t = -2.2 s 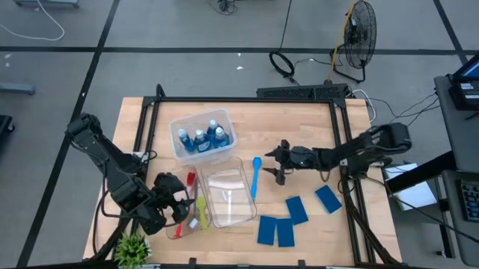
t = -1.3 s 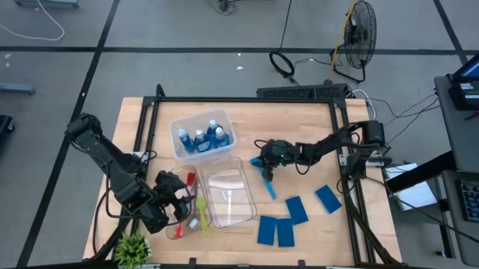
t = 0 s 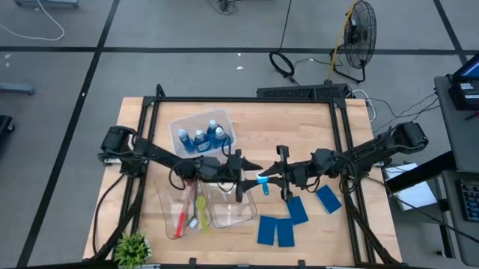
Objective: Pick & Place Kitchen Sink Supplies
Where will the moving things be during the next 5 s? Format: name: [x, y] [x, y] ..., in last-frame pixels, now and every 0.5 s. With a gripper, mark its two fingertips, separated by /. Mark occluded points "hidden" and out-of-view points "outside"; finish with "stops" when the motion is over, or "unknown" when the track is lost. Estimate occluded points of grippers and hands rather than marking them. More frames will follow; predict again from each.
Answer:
blue dish brush: [263, 183] [263, 186] [263, 185] [263, 184] [263, 183] [253, 183] [224, 185] [184, 201] [192, 205] [191, 208] [191, 210]
robot's left gripper: [263, 169]/[264, 180] [265, 170]/[265, 182] [260, 180]/[260, 192] [262, 172]/[262, 184] [267, 175]/[267, 187] [267, 182]/[267, 183] [227, 183]/[227, 183] [185, 196]/[186, 197] [178, 190]/[183, 194] [181, 177]/[184, 185] [192, 198]/[192, 204]
robot's right gripper: [259, 178]/[259, 176] [257, 181]/[257, 178] [256, 175]/[255, 172] [259, 179]/[259, 176] [259, 180]/[259, 177] [258, 180]/[258, 177] [256, 177]/[256, 167] [255, 174]/[256, 163] [255, 174]/[256, 162] [272, 190]/[272, 176] [322, 197]/[329, 184]

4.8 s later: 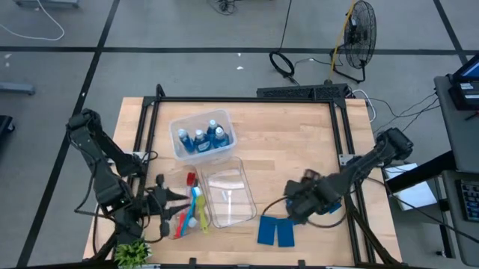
blue sponge: [328, 199] [328, 199] [328, 199] [326, 200] [310, 197] [271, 191] [241, 193] [237, 204] [239, 202] stops
robot's right gripper: [296, 200]/[300, 187] [322, 201]/[333, 190] [321, 202]/[332, 193] [324, 200]/[330, 194] [308, 203]/[309, 200] [270, 192]/[269, 187] [230, 197]/[230, 192] [238, 217]/[232, 200] [247, 201]/[244, 181] [288, 212]/[297, 200] [289, 213]/[301, 203]

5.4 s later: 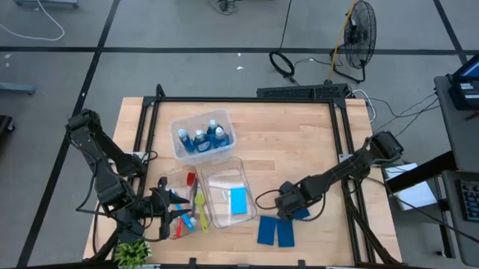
blue sponge: [299, 206] [303, 196] [303, 195] [302, 194] [302, 194] [302, 195] [303, 195] [305, 196] [307, 197] [292, 194] [266, 189]
robot's right gripper: [293, 207]/[303, 196] [302, 198]/[314, 188] [298, 198]/[311, 192] [299, 197]/[311, 190] [294, 193]/[307, 189] [294, 196]/[306, 189] [302, 200]/[312, 191] [298, 197]/[310, 191] [301, 199]/[309, 189] [302, 195]/[305, 191] [266, 181]/[266, 180]

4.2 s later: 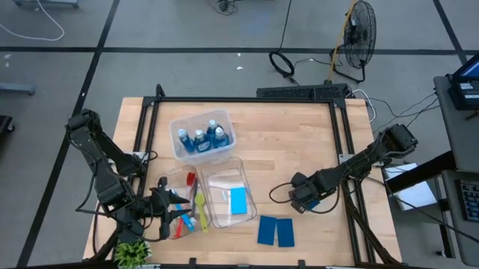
blue sponge: [308, 197] [281, 192] [255, 187] [239, 191] [234, 202] [229, 213] [227, 206] [227, 200] stops
blue sponge: [285, 232] [285, 232] [285, 232] [285, 232] [285, 232] [285, 232] [285, 232] [285, 232] [289, 228] [298, 217] [307, 209]
robot's right gripper: [303, 197]/[310, 188] [294, 191]/[295, 189] [252, 185]/[252, 184] [235, 190]/[236, 187] [236, 202]/[235, 194] [231, 211]/[229, 197] [225, 198]/[228, 182] [256, 236]/[256, 217] [283, 266]/[283, 248] [296, 240]/[300, 225] [310, 225]/[319, 215]

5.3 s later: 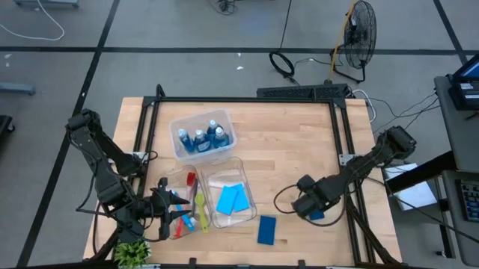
blue sponge: [314, 208] [318, 208] [319, 208] [302, 210] [297, 210] [296, 210] [295, 209] [296, 208] [269, 198] [237, 191] [230, 198]
robot's right gripper: [310, 203]/[321, 195] [315, 208]/[326, 202] [311, 209]/[317, 199] [296, 217]/[300, 206] [292, 219]/[296, 208] [293, 215]/[301, 204] [300, 209]/[307, 202] [300, 204]/[300, 203] [272, 198]/[272, 198] [239, 189]/[239, 188] [231, 199]/[230, 190]

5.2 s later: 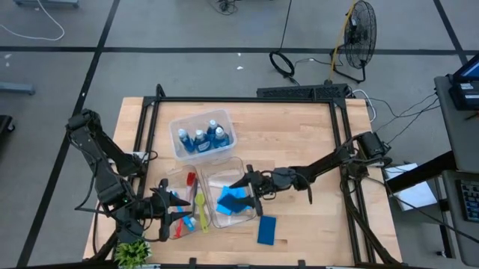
blue sponge: [266, 230] [266, 230] [266, 230] [267, 226] [272, 219] [284, 202] [284, 200] [291, 206] [309, 209] [310, 201] [283, 183]
robot's right gripper: [231, 201]/[229, 188] [236, 219]/[232, 204] [261, 247]/[259, 231] [270, 234]/[271, 223] [276, 215]/[278, 206] [283, 203]/[287, 193] [281, 203]/[286, 189] [286, 223]/[288, 212] [314, 233]/[318, 228] [315, 209]/[318, 205] [279, 194]/[280, 189]

